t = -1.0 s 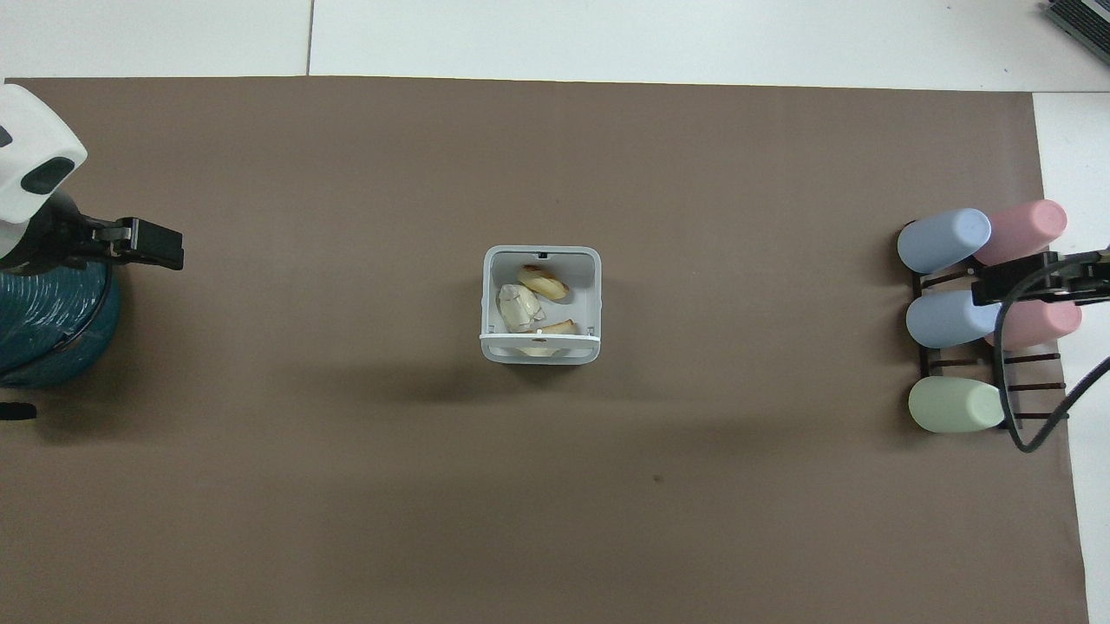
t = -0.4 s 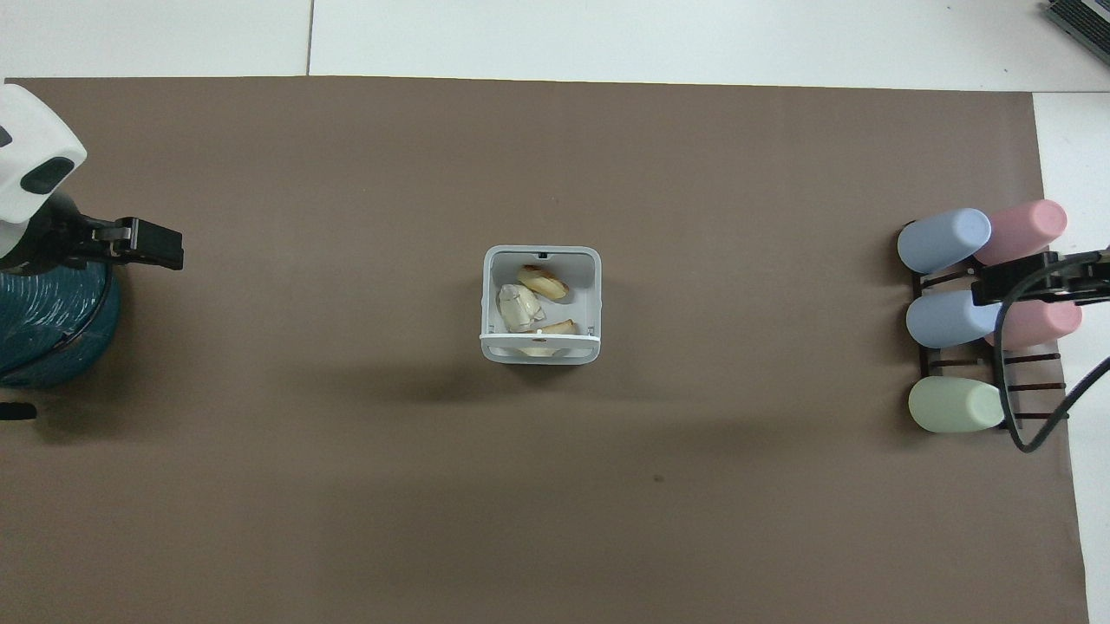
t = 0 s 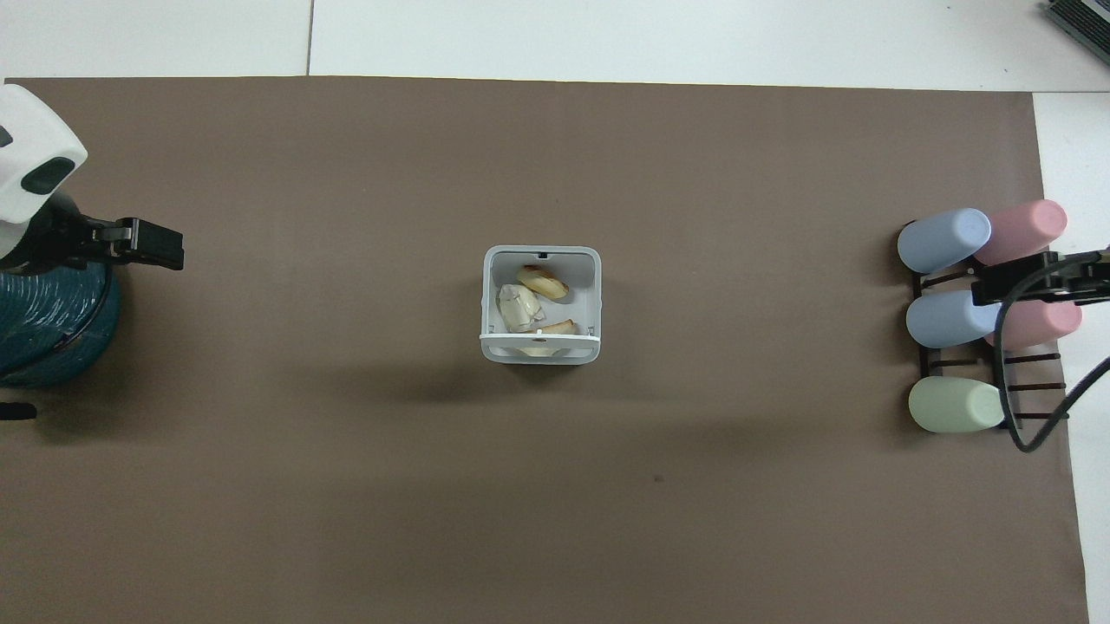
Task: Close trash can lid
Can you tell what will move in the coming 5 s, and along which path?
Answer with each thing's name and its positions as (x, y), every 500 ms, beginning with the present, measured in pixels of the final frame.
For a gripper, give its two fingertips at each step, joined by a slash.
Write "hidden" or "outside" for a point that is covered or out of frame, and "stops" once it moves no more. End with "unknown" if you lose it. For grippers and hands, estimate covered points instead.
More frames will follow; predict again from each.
white trash can lid: (541, 347) (541, 347) (541, 347) (541, 347) (541, 347) (541, 347) (541, 347) (541, 346) (541, 319) (541, 308) (541, 305)
robot's left gripper: (174, 257)/(82, 257) (171, 256)/(79, 257) (172, 256)/(81, 257) (175, 256)/(83, 256) (281, 290)/(206, 280) (370, 352)/(357, 351) (465, 389)/(457, 388) (517, 356)/(509, 357) (527, 307)/(520, 308) (527, 287)/(520, 288) (540, 276)/(535, 277)

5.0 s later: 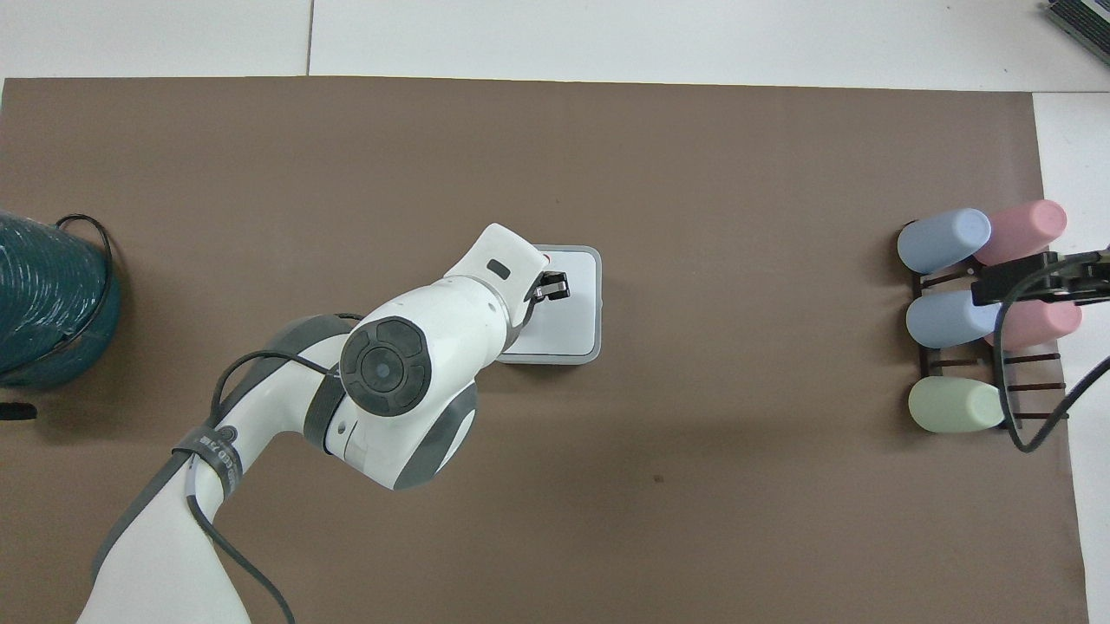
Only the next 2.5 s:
robot's left gripper: (541, 276)/(535, 276) (544, 271)/(538, 272) (530, 263)/(523, 265) (434, 229)/(420, 233) (250, 245)/(229, 247) (202, 277)/(130, 284)

